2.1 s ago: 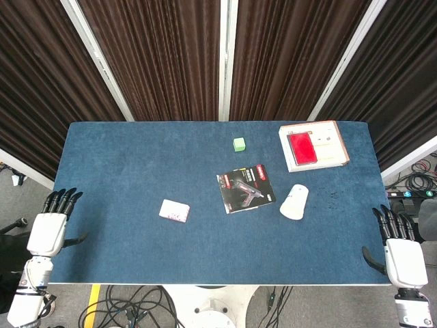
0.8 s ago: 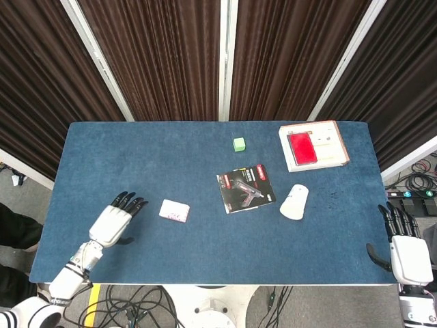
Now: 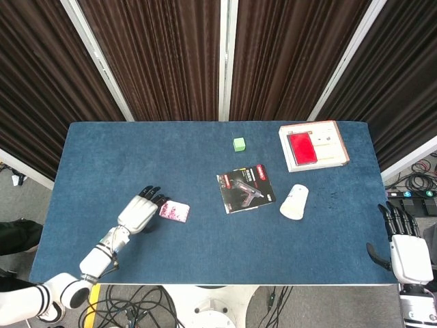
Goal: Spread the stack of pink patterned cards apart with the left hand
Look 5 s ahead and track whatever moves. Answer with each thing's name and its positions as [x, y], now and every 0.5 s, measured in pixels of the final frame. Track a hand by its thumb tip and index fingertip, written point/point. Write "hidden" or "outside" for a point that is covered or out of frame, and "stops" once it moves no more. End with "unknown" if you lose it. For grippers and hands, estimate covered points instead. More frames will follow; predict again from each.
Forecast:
pink patterned cards: [174, 210] [174, 210] [174, 210] [174, 210] [174, 210] [174, 210] [174, 210] [174, 210] [174, 209] [166, 205] [144, 189]
left robot hand: [154, 228]/[168, 199] [158, 225]/[171, 197] [163, 224]/[176, 198] [165, 222]/[177, 197] [167, 221]/[178, 198] [168, 220]/[179, 198] [168, 219]/[179, 198] [168, 219]/[178, 197] [167, 218]/[177, 196] [160, 214]/[169, 191] [137, 199]/[145, 176]

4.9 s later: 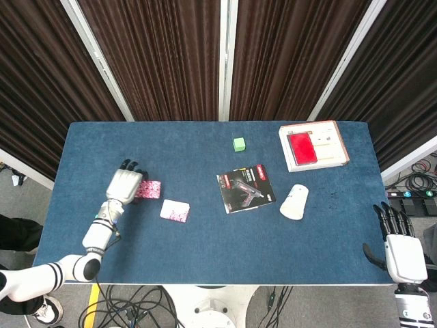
pink patterned cards: [146, 189] [135, 187] [143, 189] stops
left robot hand: [139, 200]/[147, 176] [130, 198]/[135, 175] [137, 203]/[149, 169] [161, 221]/[177, 188] [166, 223]/[182, 194] [167, 222]/[180, 196] [169, 221]/[180, 197] stops

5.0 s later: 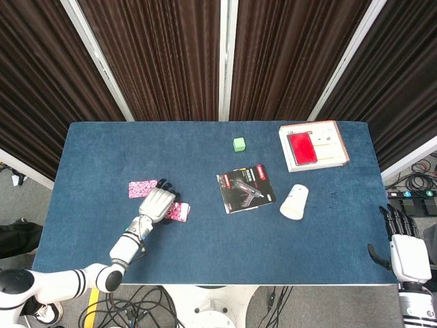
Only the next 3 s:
pink patterned cards: [175, 210] [175, 210] [175, 208] [179, 196] [184, 187] [191, 188] [191, 188]
left robot hand: [171, 220]/[180, 198] [171, 219]/[178, 197] [173, 218]/[180, 196] [176, 206]/[182, 182] [181, 199]/[188, 173] [180, 201]/[191, 170] [156, 203]/[168, 168]

